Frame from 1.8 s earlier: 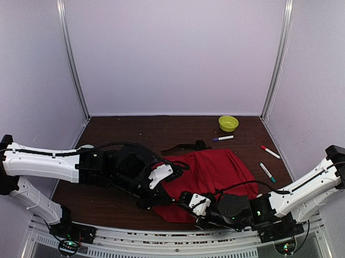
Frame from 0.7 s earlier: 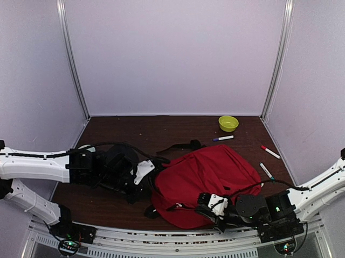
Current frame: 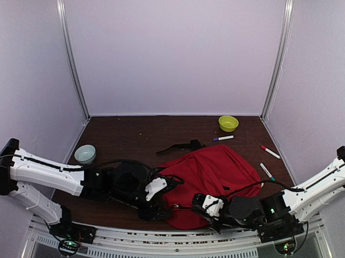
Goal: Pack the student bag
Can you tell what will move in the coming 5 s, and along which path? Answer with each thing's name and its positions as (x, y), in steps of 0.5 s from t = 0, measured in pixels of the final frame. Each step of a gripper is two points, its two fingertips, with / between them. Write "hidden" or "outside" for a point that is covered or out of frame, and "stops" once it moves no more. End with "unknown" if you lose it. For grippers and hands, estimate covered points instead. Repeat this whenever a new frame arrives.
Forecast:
red backpack: (206, 185) (206, 185) (206, 185) (205, 185) (204, 186) (205, 187) (203, 188) (199, 191) (196, 193) stops
left gripper: (171, 209)/(169, 216) (175, 207)/(172, 212) (170, 206)/(168, 208) (164, 202)/(162, 204) (165, 204)/(163, 206) (171, 209)/(169, 213) (168, 206)/(166, 209) (157, 195)/(155, 198) (152, 191)/(150, 194) (151, 196)/(149, 199) (147, 199)/(144, 202)
right gripper: (192, 208)/(191, 210) (192, 208)/(190, 210) (191, 208)/(190, 210) (186, 207)/(185, 209) (183, 210)/(182, 213) (181, 217)/(180, 220) (181, 222)/(180, 225) (181, 225)/(180, 228) (176, 217)/(177, 220) (157, 210)/(161, 213) (144, 214)/(147, 217)

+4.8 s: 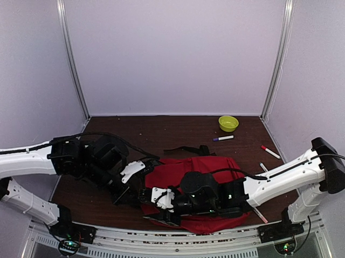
left gripper: (147, 199)/(144, 202) (147, 199)/(144, 203) (147, 200)/(144, 203) (145, 201)/(142, 205) (143, 201)/(140, 206) (129, 182)/(122, 189) (136, 175)/(132, 184) (148, 170)/(146, 180) (148, 169)/(147, 176) (150, 170)/(149, 173) (143, 168)/(142, 171)
right gripper: (143, 216)/(147, 218) (144, 210)/(146, 214) (144, 205)/(146, 209) (146, 203)/(147, 206) (149, 201)/(149, 204) (154, 202)/(155, 204) (155, 202)/(155, 204) (155, 201)/(156, 204) (157, 201)/(157, 204) (161, 201)/(161, 204) (164, 202)/(164, 205)

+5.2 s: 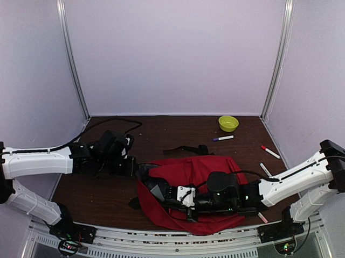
left gripper: (140, 167)/(139, 170) (137, 175)/(136, 178) (147, 187)/(145, 194) (149, 191)/(145, 201) (151, 191)/(146, 202) (156, 194)/(150, 204) (154, 193)/(150, 200) (152, 191)/(149, 196) (150, 190)/(149, 192) (142, 182)/(141, 185) (143, 180)/(142, 183)
right gripper: (164, 203)/(164, 206) (153, 201)/(154, 204) (150, 203)/(150, 206) (148, 204)/(148, 207) (147, 204)/(148, 206) (147, 204)/(148, 206) (154, 207)/(154, 210) (161, 210)/(160, 214) (167, 212)/(165, 215) (167, 218)/(166, 221) (169, 227)/(168, 230)

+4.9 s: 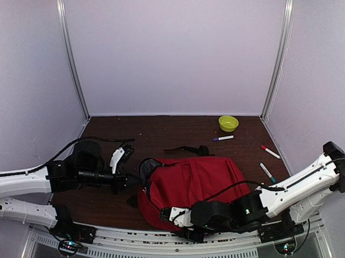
red backpack: (194, 194) (195, 196) (196, 196) (196, 196) (197, 197) (199, 197) (199, 197) (199, 197) (199, 197) (199, 197) (205, 195)
left gripper: (142, 179)/(141, 182) (150, 186)/(149, 190) (152, 185)/(151, 189) (155, 184)/(153, 187) (151, 180)/(149, 183) (150, 177)/(149, 179) stops
right gripper: (172, 230)/(171, 232) (151, 208)/(151, 211) (157, 207)/(156, 210) (163, 211)/(162, 214) (165, 215)/(164, 218) (175, 220)/(174, 223) (173, 217)/(174, 220) (169, 212)/(170, 216) (167, 208)/(167, 212) (164, 204)/(164, 207) (182, 206)/(180, 208)

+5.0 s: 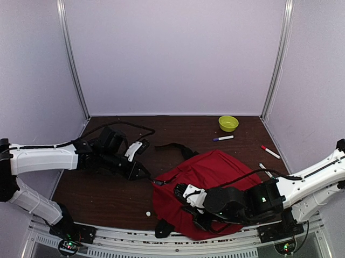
red backpack: (206, 195) (204, 196) (204, 196) (204, 196) (202, 197) (202, 197) (202, 197) (200, 197) (201, 197) (197, 198) (194, 199)
left gripper: (150, 175)/(149, 177) (149, 168)/(148, 170) (150, 169)/(149, 171) (149, 169)/(148, 171) (154, 171)/(152, 173) (153, 168)/(152, 170) (152, 165)/(150, 167) (153, 169)/(151, 171) (155, 171)/(153, 173) (147, 164)/(144, 167) (140, 161)/(135, 165)
right gripper: (183, 206)/(182, 209) (160, 219)/(164, 224) (148, 208)/(150, 212) (157, 207)/(157, 211) (163, 207)/(163, 210) (167, 205)/(167, 208) (167, 204)/(167, 208) (159, 211)/(159, 215) (159, 220)/(160, 224) (164, 213)/(168, 217) (171, 201)/(179, 207)

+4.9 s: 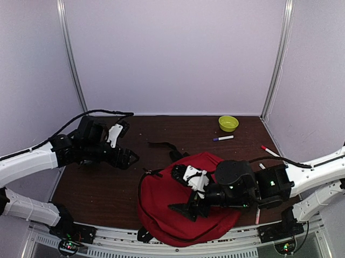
red backpack: (194, 199) (194, 199) (193, 199) (174, 196) (161, 195) stops
left gripper: (140, 157)/(135, 161) (145, 185)/(140, 191) (146, 197)/(142, 201) (128, 178)/(125, 182) (127, 163)/(121, 169) (119, 153)/(116, 160) (131, 170)/(127, 177) (144, 189)/(139, 194) (154, 206)/(146, 210) (155, 213)/(144, 219) (155, 216)/(144, 222)
right gripper: (168, 206)/(176, 210) (192, 169)/(201, 183) (200, 165)/(211, 180) (197, 169)/(208, 183) (195, 171)/(206, 184) (199, 171)/(209, 183) (189, 183)/(198, 192) (179, 196)/(186, 201) (171, 207)/(176, 209) (167, 206)/(171, 209) (165, 200)/(168, 203)

